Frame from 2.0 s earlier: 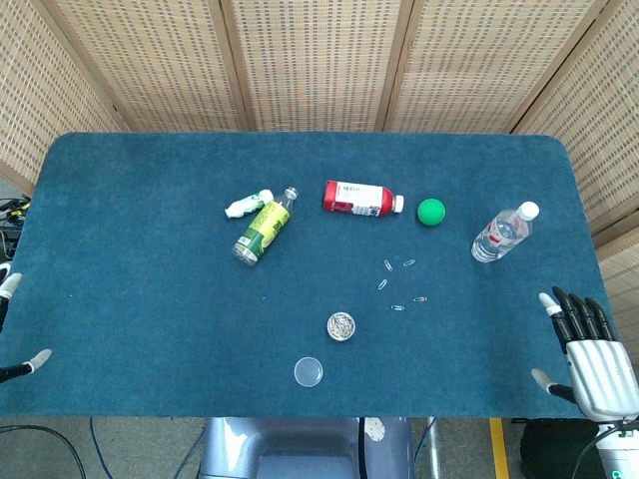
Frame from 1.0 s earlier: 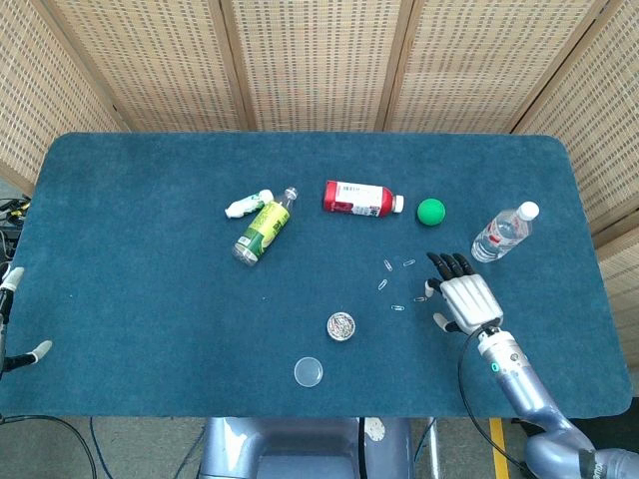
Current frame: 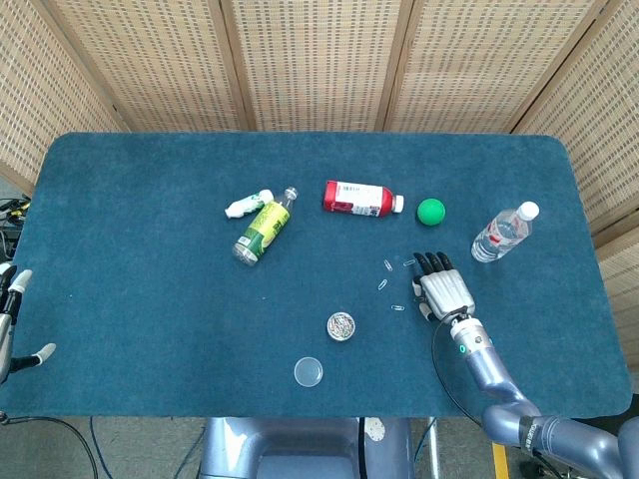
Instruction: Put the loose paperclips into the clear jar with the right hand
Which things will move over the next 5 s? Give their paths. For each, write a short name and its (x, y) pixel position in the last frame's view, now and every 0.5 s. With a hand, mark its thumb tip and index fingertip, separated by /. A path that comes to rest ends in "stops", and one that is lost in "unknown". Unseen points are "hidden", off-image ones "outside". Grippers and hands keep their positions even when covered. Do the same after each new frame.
right robot hand: (420, 305)/(417, 294) (416, 303)/(414, 293) (417, 302)/(415, 294) (419, 301)/(417, 296) (421, 299)/(421, 296) (406, 299)/(407, 296) (374, 306)/(375, 303) (347, 323)/(347, 320) (342, 328)/(342, 324) (347, 332)/(342, 320) (376, 308)/(372, 295)

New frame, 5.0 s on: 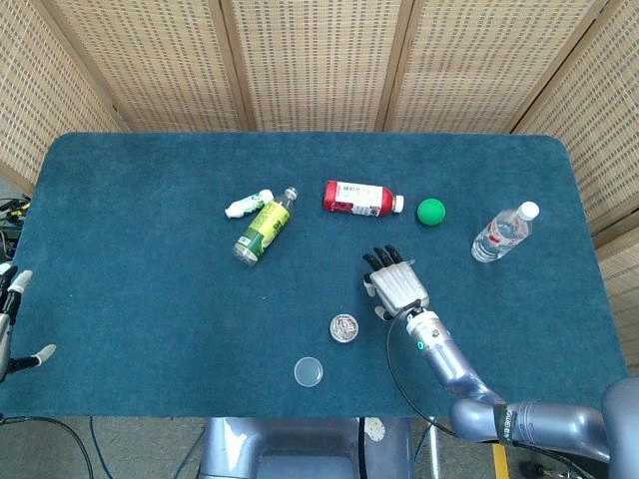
right robot hand: (376, 308)/(372, 295) (393, 312)/(391, 301) (393, 313)/(390, 303) (394, 310)/(393, 300) (395, 309)/(394, 300) (402, 308)/(404, 302) (403, 307)/(406, 303) (392, 308)/(395, 305) (363, 313)/(365, 309) (342, 329)/(343, 326) (343, 330)/(344, 327)

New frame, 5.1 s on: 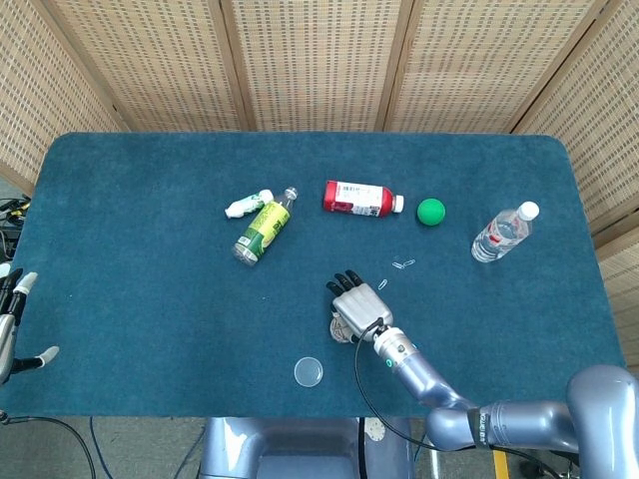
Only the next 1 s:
right robot hand: (343, 329)/(344, 326) (344, 329)/(341, 321) (353, 319)/(348, 309)

